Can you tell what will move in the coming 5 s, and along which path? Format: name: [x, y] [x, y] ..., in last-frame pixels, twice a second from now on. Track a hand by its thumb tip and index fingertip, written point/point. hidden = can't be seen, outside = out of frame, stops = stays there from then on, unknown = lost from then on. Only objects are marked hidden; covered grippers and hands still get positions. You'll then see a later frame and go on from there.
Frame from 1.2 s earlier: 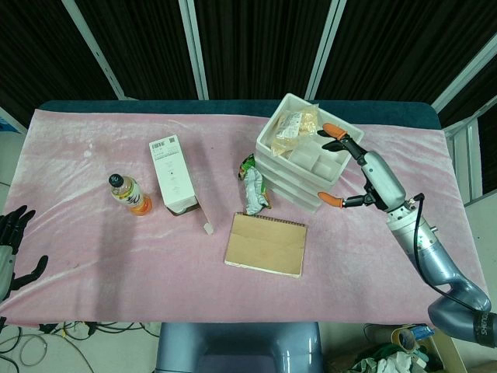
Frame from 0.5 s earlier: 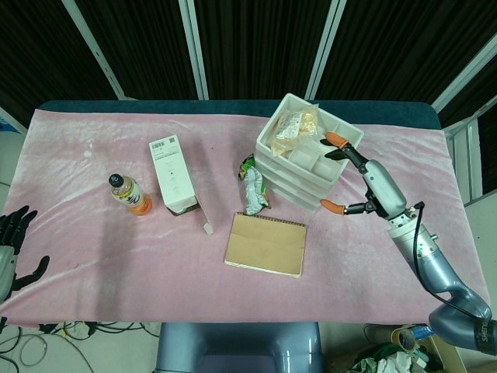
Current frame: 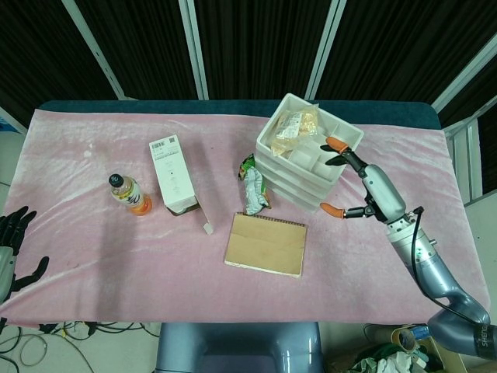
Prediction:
translucent plastic drawer: [306, 155] [306, 155] [306, 155] [306, 155] [306, 155] [306, 155] [306, 155] [305, 154] [302, 156] [296, 164] [288, 176]
right robot hand: [321, 205]/[327, 139] [306, 239]/[300, 193] [276, 241]/[268, 203] [274, 218]/[274, 183] [274, 208]/[277, 175] [274, 203]/[279, 173] [275, 200]/[279, 171] [271, 200]/[277, 170] [268, 203]/[274, 172] [263, 212]/[267, 180] [257, 224]/[258, 191]

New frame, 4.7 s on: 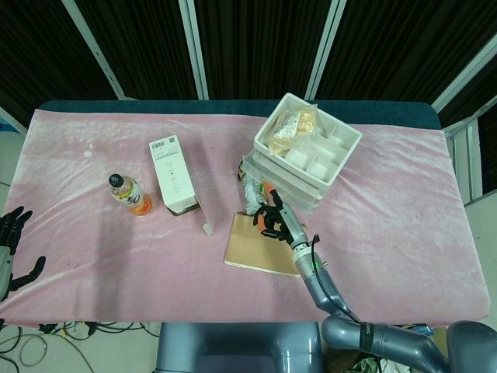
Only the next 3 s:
translucent plastic drawer: [294, 168] [285, 181] [282, 186] stops
right robot hand: [261, 216]/[264, 183] [254, 230]/[255, 197] [254, 241]/[254, 208] [261, 260]/[258, 227] [324, 260]/[326, 226] [385, 258]/[396, 218] [404, 269]/[413, 221]

